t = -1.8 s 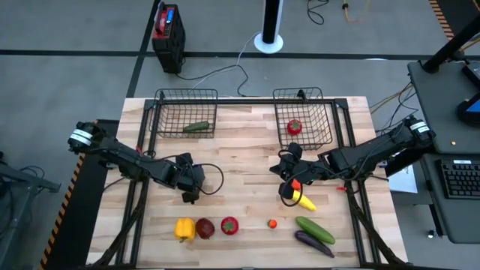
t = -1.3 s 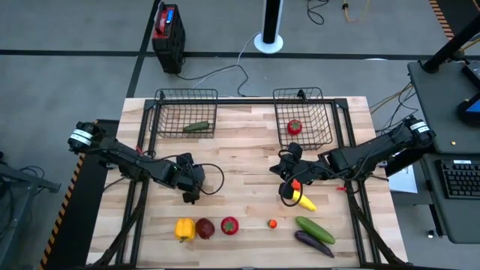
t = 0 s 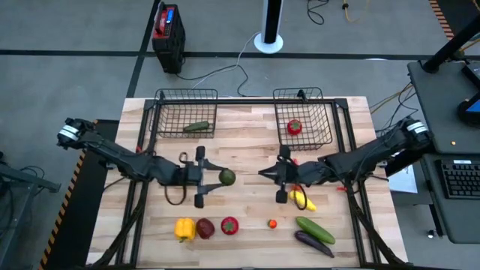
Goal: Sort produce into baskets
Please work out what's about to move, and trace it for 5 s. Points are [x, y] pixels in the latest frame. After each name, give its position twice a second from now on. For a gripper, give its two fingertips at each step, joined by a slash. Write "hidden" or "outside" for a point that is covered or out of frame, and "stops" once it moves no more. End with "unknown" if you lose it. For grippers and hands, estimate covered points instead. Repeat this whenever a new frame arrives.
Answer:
dark green avocado: [227, 177] [229, 174] [229, 172] [229, 170] [229, 170] [231, 167] [259, 137] [283, 113] hidden hidden hidden
robot's left gripper: [228, 171]/[228, 183] [229, 169]/[229, 180] [229, 166]/[230, 177] [229, 164]/[230, 175] [228, 163]/[230, 175] [227, 156]/[230, 173] stops
robot's right gripper: [258, 172]/[258, 172] [243, 175]/[243, 174] [240, 180]/[242, 164] [229, 183]/[231, 164] [228, 176]/[230, 164] [231, 173]/[233, 162] [258, 141]/[264, 133] [292, 116]/[299, 111] [302, 115]/[310, 111] stops

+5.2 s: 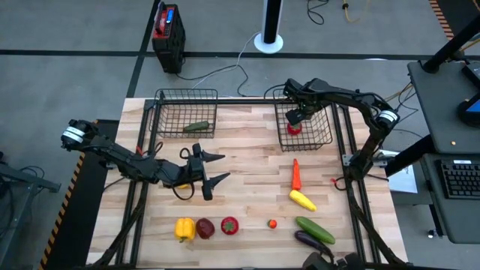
orange carrot: [296, 175] [296, 175] [296, 175] [296, 175] [296, 175] hidden hidden [296, 175] [296, 175] [288, 174] [275, 172]
robot's left gripper: [225, 157]/[230, 173] [225, 157]/[230, 173] [225, 157]/[230, 173] [224, 160]/[228, 175] [211, 158]/[216, 173] [210, 154]/[215, 169] [209, 154]/[215, 169] [209, 154]/[214, 169] [210, 154]/[215, 169] [211, 154]/[216, 169] [215, 156]/[219, 172]
robot's right gripper: [302, 117]/[310, 112] [301, 117]/[310, 111] [301, 116]/[310, 111] [301, 112]/[311, 107] [288, 131]/[296, 125] [286, 171]/[293, 163] [296, 181]/[307, 172] [294, 180]/[306, 174] [288, 184]/[298, 178] [286, 178]/[292, 174] [276, 175]/[279, 171]

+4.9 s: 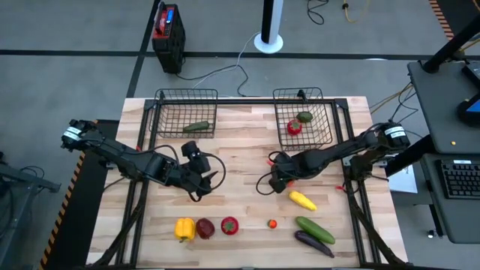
orange carrot: [281, 173] [254, 169] [243, 169] [238, 179] [238, 179] [238, 179] [238, 178] [238, 176] [226, 162] [208, 146] hidden
robot's left gripper: [212, 155]/[217, 170] [225, 166]/[228, 182] [222, 160]/[226, 176] [227, 167]/[229, 185] [229, 163]/[231, 182] [230, 166]/[231, 181] [231, 168]/[232, 178] [238, 175]/[238, 177] [231, 160]/[231, 162] [198, 122]/[199, 123] [179, 102]/[179, 104]
robot's right gripper: [280, 176]/[283, 173] [257, 175]/[259, 170] [243, 173]/[245, 168] [238, 183]/[238, 176] [238, 183]/[238, 177] [238, 183]/[239, 177] [238, 183]/[239, 176] [239, 185]/[239, 175] [244, 171]/[248, 160] [246, 168]/[251, 156] [246, 168]/[251, 156]

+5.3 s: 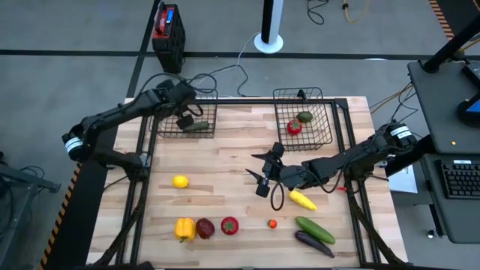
robot's left gripper: [181, 102]/[181, 103] [203, 100]/[203, 102] [198, 101]/[199, 102] [196, 104]/[196, 106] [198, 108]/[199, 110] [198, 106]/[200, 112] [197, 102]/[200, 110] [205, 120]/[209, 128] [207, 150]/[209, 159] [210, 163]/[212, 173] [212, 164]/[214, 174]
robot's right gripper: [246, 168]/[251, 156] [247, 169]/[252, 157] [248, 169]/[253, 157] [248, 170]/[253, 157] [248, 170]/[253, 157] [248, 170]/[253, 157] [249, 170]/[254, 157] [250, 176]/[255, 163] [265, 191]/[267, 178] [276, 219]/[274, 206] [275, 230]/[273, 217]

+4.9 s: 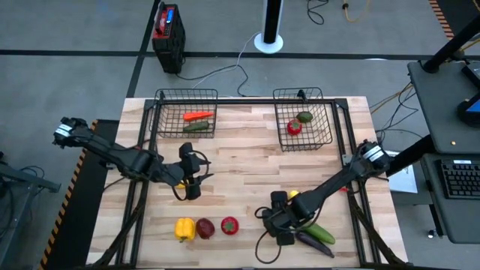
robot's left gripper: [211, 164]/[213, 174] [213, 165]/[215, 175] [214, 168]/[216, 178] [215, 168]/[217, 178] [216, 167]/[218, 177] [216, 166]/[218, 176] [216, 166]/[218, 176] [216, 166]/[218, 176] [214, 166]/[216, 176] [198, 168]/[200, 177] [185, 165]/[187, 174]
robot's right gripper: [275, 228]/[273, 216] [273, 229]/[272, 218] [273, 227]/[272, 220] [269, 212]/[268, 205] [262, 155]/[264, 149] [289, 109]/[294, 106] [292, 111]/[297, 108] [290, 112]/[296, 109] [290, 111]/[296, 108] [284, 111]/[290, 106] [274, 136]/[278, 129]

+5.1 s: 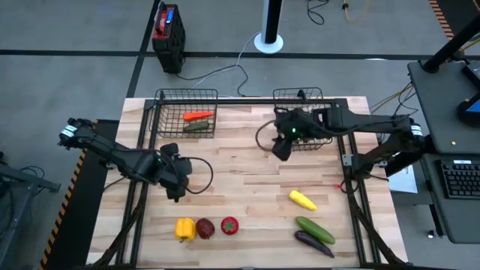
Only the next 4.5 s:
robot's left gripper: [184, 165]/[185, 174] [182, 166]/[181, 179] [177, 172]/[176, 184] [178, 172]/[177, 185] [174, 169]/[174, 182] [175, 162]/[180, 174] [177, 161]/[177, 174] [174, 161]/[177, 173] [174, 161]/[185, 166] [167, 162]/[179, 168]
robot's right gripper: [273, 139]/[277, 132] [272, 148]/[276, 140] stops

